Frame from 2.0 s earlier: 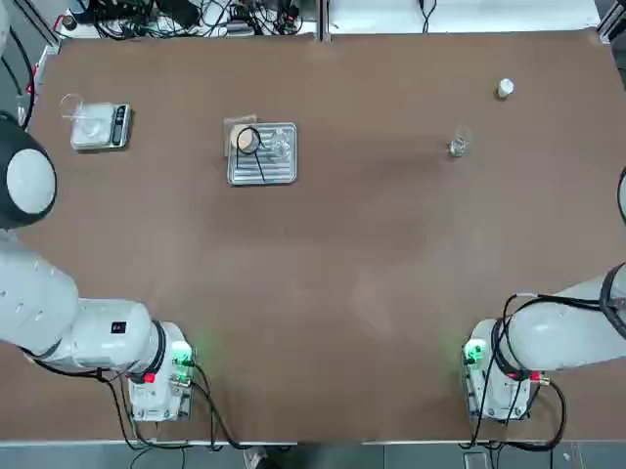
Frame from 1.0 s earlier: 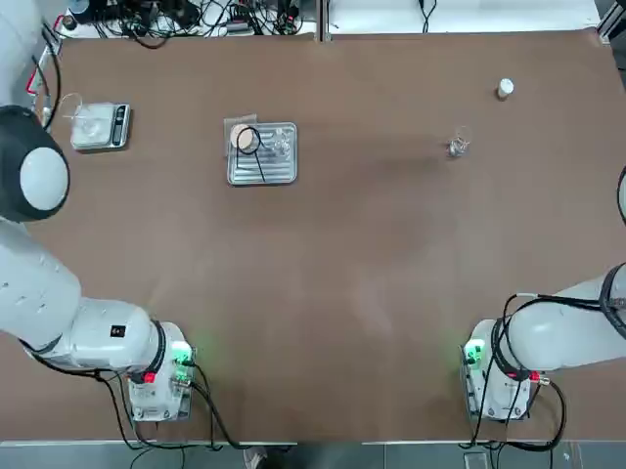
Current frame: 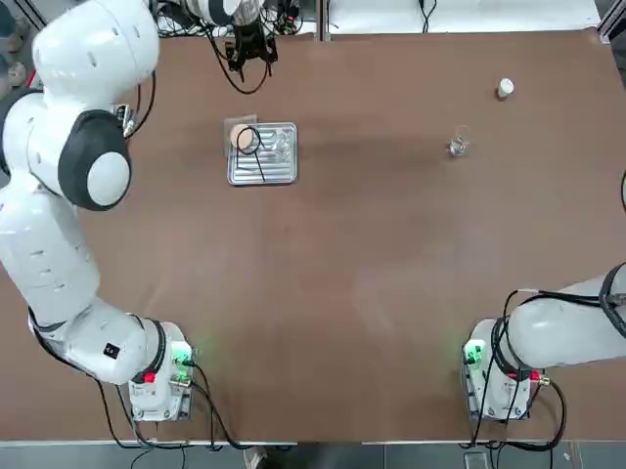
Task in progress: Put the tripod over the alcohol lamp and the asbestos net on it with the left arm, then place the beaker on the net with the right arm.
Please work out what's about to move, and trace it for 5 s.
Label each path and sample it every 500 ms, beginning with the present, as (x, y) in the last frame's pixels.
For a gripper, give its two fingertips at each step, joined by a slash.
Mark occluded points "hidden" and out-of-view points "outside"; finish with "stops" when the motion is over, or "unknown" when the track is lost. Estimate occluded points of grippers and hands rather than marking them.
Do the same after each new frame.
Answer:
left gripper: (243, 81)/(271, 76) (252, 97)/(277, 93) (261, 114)/(284, 110) (270, 130)/(291, 127) (271, 134)/(291, 132) (273, 135)/(290, 133) stops
right gripper: outside outside outside (507, 71)/(510, 98) (505, 109)/(509, 136) (489, 119)/(492, 148) (488, 118)/(490, 147) (480, 118)/(482, 145) (477, 119)/(478, 147) (476, 122)/(477, 151) (472, 120)/(472, 149)

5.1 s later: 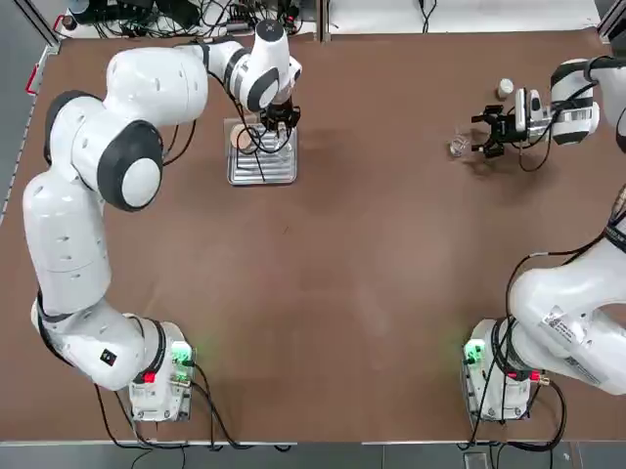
glass alcohol lamp: (281, 145) (280, 141) (281, 125) (313, 129) (336, 142) (343, 152) stops
left gripper: (277, 136)/(290, 134) (275, 132)/(287, 130) (275, 116)/(286, 114) (307, 122)/(319, 120) (330, 136)/(342, 134) (337, 144)/(349, 141) (338, 138)/(353, 132) (338, 129)/(356, 119) (292, 122)/(309, 112) (245, 115)/(263, 104) (231, 141)/(248, 132)
right gripper: (471, 119)/(471, 149) (469, 121)/(470, 150) (468, 122)/(468, 151) (465, 122)/(466, 151) (463, 122)/(464, 150) (461, 123)/(461, 150) (459, 125)/(459, 149) stops

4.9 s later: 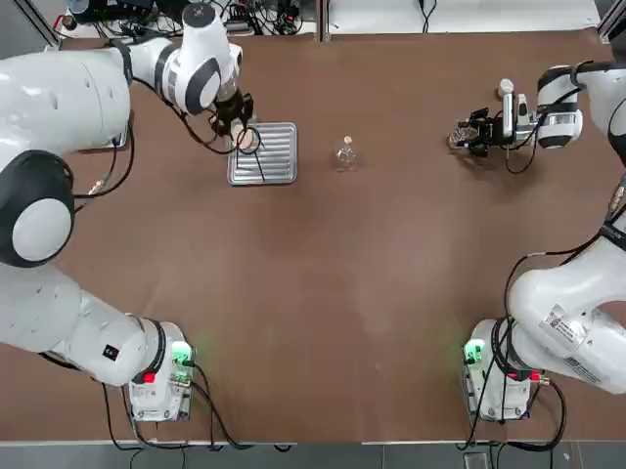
black wire tripod: (249, 150) (249, 150) (249, 150) (249, 150) (250, 150) (257, 146) (275, 127) (292, 108) (328, 113) (343, 124) (342, 126)
small glass beaker: (460, 137) (460, 137) (459, 136) (461, 126) (462, 122) stops
left gripper: (230, 138)/(247, 128) (236, 156)/(251, 146) (238, 156)/(250, 147) (241, 155)/(249, 149) (242, 155)/(249, 149) (246, 151)/(253, 146) (263, 133)/(270, 128) (281, 114)/(288, 110) (317, 119)/(324, 115) (334, 132)/(340, 128) (333, 134)/(340, 130)
right gripper: (458, 125)/(457, 145) (458, 125)/(457, 145) (458, 123)/(457, 142) (460, 113)/(459, 133) (460, 109)/(459, 129) stops

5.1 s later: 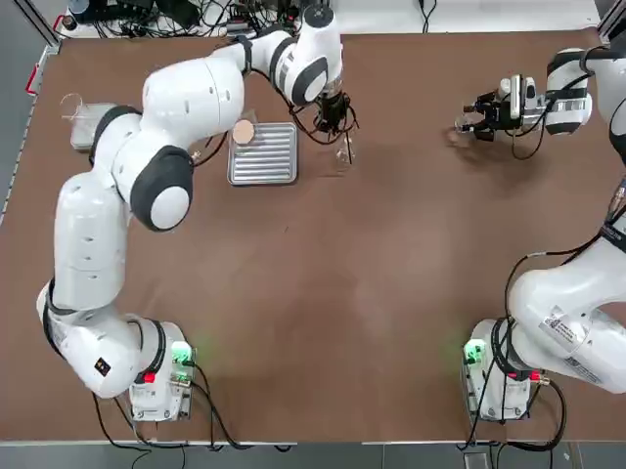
black wire tripod: (341, 126) (344, 131) (345, 137) (345, 140) (344, 144) (346, 151) stops
left gripper: (333, 135)/(339, 131) (335, 139)/(342, 135) (336, 145)/(343, 141) (336, 147)/(343, 143) (336, 149)/(343, 146) (335, 149)/(345, 145) (333, 149)/(347, 142) (333, 148)/(348, 141) (331, 144)/(346, 136) (315, 120)/(332, 111) (266, 90)/(281, 82)

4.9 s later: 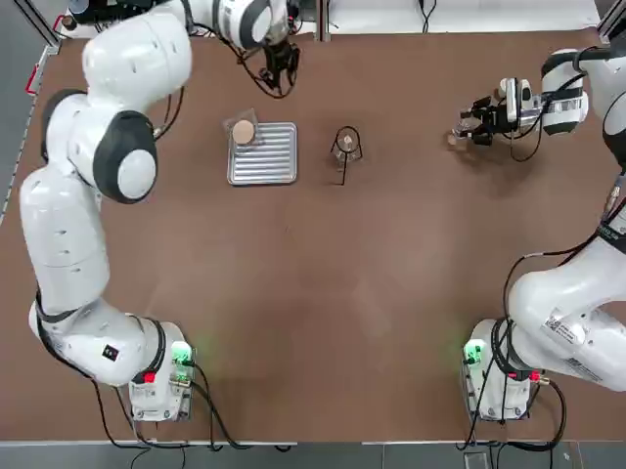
left gripper: (277, 93)/(292, 84) (222, 79)/(236, 73) (206, 95)/(215, 87) (207, 108)/(215, 100) (210, 119)/(216, 108) (216, 120)/(221, 109) (222, 120)/(227, 109) (225, 119)/(229, 108) (225, 119)/(230, 109) (227, 120)/(231, 112) (230, 122)/(233, 115)

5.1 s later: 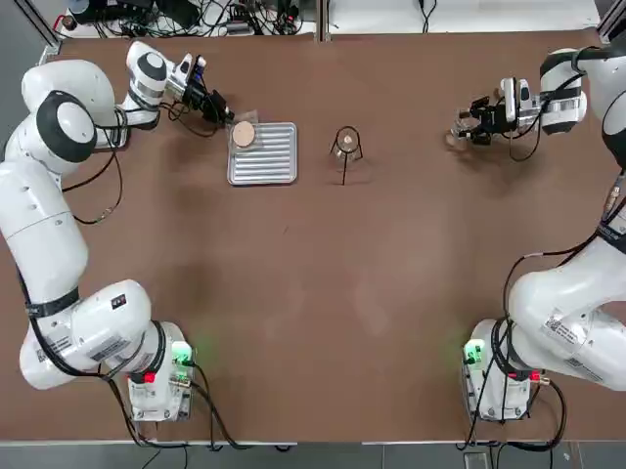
square asbestos net: (244, 134) (244, 134) (241, 135) (245, 123) (268, 105) (298, 97) (325, 97) (341, 106) (347, 123) (348, 135) (347, 141)
left gripper: (231, 122)/(234, 115) (231, 122)/(233, 118) (227, 122)/(229, 118) (232, 108)/(234, 104) (253, 89)/(255, 85) (283, 82)/(285, 78) (308, 84)/(310, 80) (325, 93)/(327, 89) (330, 110)/(332, 106) (331, 122)/(333, 117) (332, 129)/(333, 124)

